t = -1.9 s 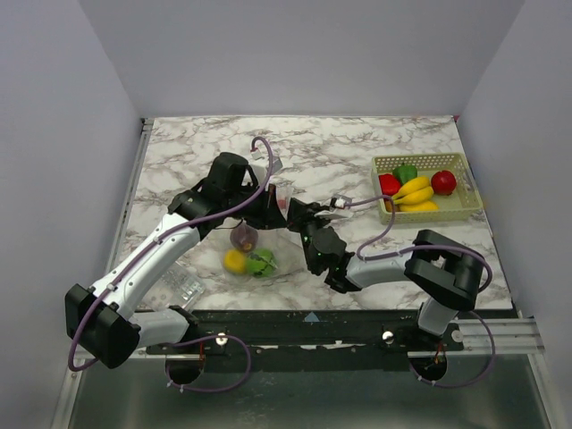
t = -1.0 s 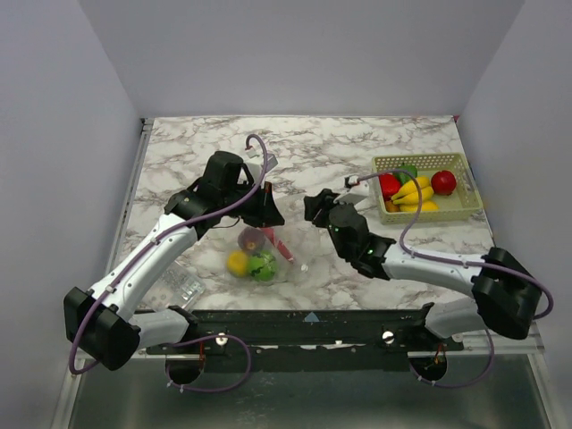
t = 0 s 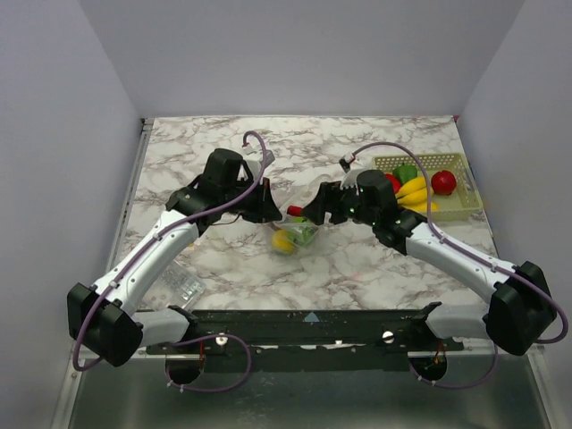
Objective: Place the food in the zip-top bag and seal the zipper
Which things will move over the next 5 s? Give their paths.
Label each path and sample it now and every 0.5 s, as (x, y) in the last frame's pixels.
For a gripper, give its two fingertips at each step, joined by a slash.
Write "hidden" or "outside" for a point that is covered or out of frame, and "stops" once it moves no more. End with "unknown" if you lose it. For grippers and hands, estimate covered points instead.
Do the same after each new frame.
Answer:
clear zip-top bag: (297, 220) (281, 213) (271, 232) (270, 235) (270, 237) stops
yellow lemon: (283, 241) (271, 245) (239, 254) stops
light green cabbage: (302, 232) (281, 227) (264, 244) stops
purple onion: (279, 223) (256, 224) (242, 230) stops
red chili pepper: (296, 212) (283, 212) (276, 237) stops
robot's left gripper: (281, 215)/(282, 215) (262, 198)/(262, 198) (269, 208)/(270, 208) (274, 215)/(274, 215) (275, 215)/(275, 215) (276, 216)/(276, 216) stops
robot's right gripper: (302, 210)/(321, 206) (328, 170)/(353, 172) (365, 159)/(394, 165) (382, 175)/(400, 177) (379, 184)/(401, 186) (394, 185)/(402, 187) (388, 186)/(403, 190) (382, 188)/(402, 192) (391, 187)/(402, 189) (402, 175)/(405, 176) (387, 183)/(407, 187)

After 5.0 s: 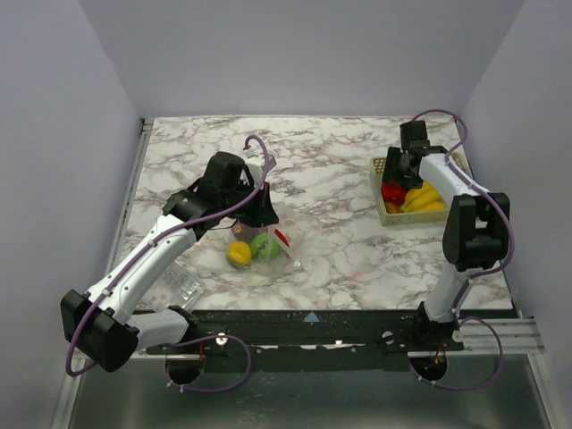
red chili pepper: (280, 236) (280, 236) (280, 236) (280, 236) (280, 236) (279, 237) (277, 237) (273, 235) (268, 234) stops
red bell pepper: (393, 191) (397, 195) (396, 196) (397, 172) (369, 181) (322, 218) (290, 238) (282, 228) (274, 229) stops
robot's right gripper: (387, 183)/(407, 187) (385, 190)/(407, 194) (389, 196)/(405, 199) (397, 162)/(416, 168) (332, 198)/(344, 198) (302, 239)/(309, 231) (286, 249)/(296, 242) (266, 229)/(283, 228) (281, 224)/(299, 222) (323, 210)/(350, 209) (384, 173)/(413, 179)

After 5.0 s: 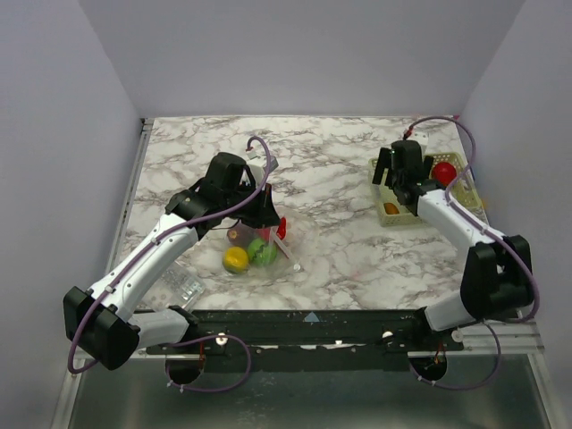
green bell pepper: hidden (409, 179) (409, 180) (407, 178) (407, 165) (401, 173) (373, 179) (321, 220) (296, 238) (282, 250) (280, 256)
yellow banana bunch: hidden (429, 199) (428, 199) (424, 199) (410, 195) (413, 199) stops
robot's right gripper: (383, 173)/(412, 179) (396, 166)/(425, 171) (399, 174)/(427, 177) (399, 171)/(418, 174) (404, 160)/(423, 164) (394, 168)/(412, 172) (376, 166)/(392, 171) (310, 224)/(319, 218) (288, 244)/(297, 238) (269, 232)/(282, 230) (279, 232)/(296, 231)

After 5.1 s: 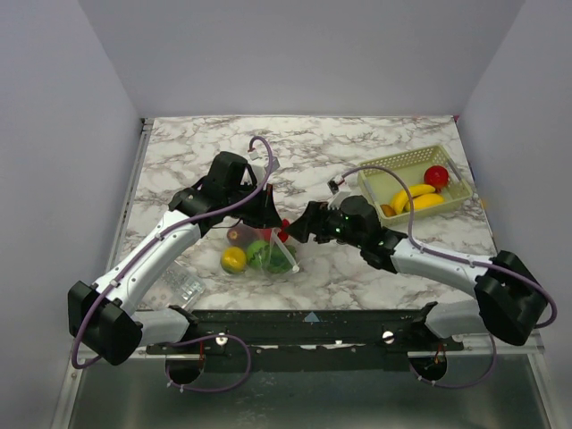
red apple: (436, 177) (436, 177) (436, 177) (436, 177) (436, 177) (435, 176) (429, 173) stops
robot's right gripper: (285, 229)/(304, 227) (345, 192)/(372, 198) (376, 184)/(391, 190) (376, 192)/(390, 196) (377, 196)/(392, 199) (381, 197)/(392, 200) (379, 207)/(394, 209) (383, 211)/(398, 214) (390, 189)/(391, 190) (382, 195)/(393, 198) (379, 210)/(395, 214)

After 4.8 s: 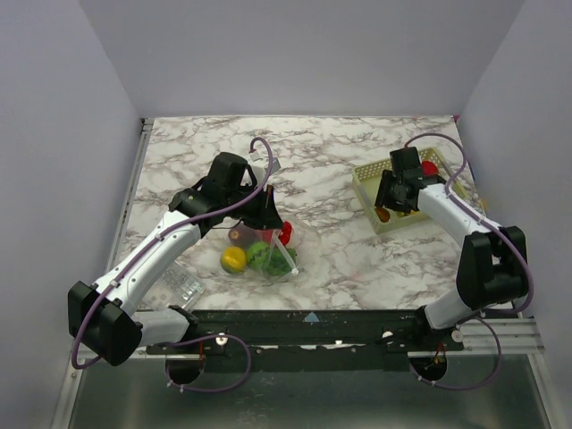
small brown potato: (382, 214) (385, 221) (385, 223) (385, 223) (385, 223) (383, 224) (385, 215) (370, 202) (326, 229) (291, 245) (271, 240)
robot's right gripper: (379, 205)/(394, 208) (379, 213)/(399, 217) (382, 216)/(393, 218) (385, 194)/(394, 196) (379, 210)/(397, 213) (374, 224)/(390, 226) (377, 214)/(391, 216) (366, 185)/(378, 189) (300, 231)/(306, 228) (282, 232)/(289, 230) (267, 226)/(278, 224)

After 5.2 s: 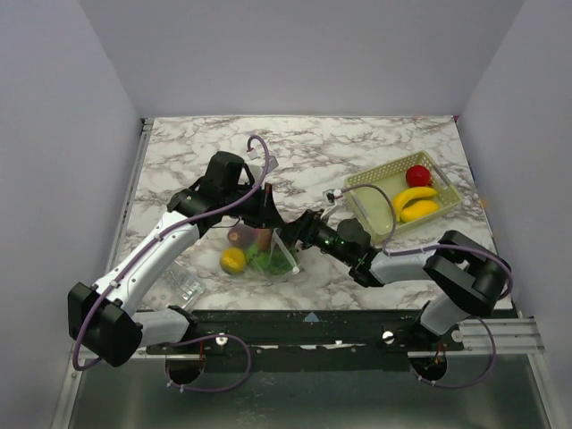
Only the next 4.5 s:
red apple: (417, 176) (417, 176) (417, 176) hidden (417, 176) hidden hidden (358, 196) (323, 238) (293, 240)
robot's right gripper: (270, 228)/(282, 227) (299, 222)/(316, 220) (366, 183)/(391, 192) (395, 165)/(421, 178) (405, 169)/(431, 179) (410, 172)/(426, 178) (390, 162)/(408, 168) (355, 195)/(361, 193) (323, 241)/(322, 235) (291, 243)/(293, 241)

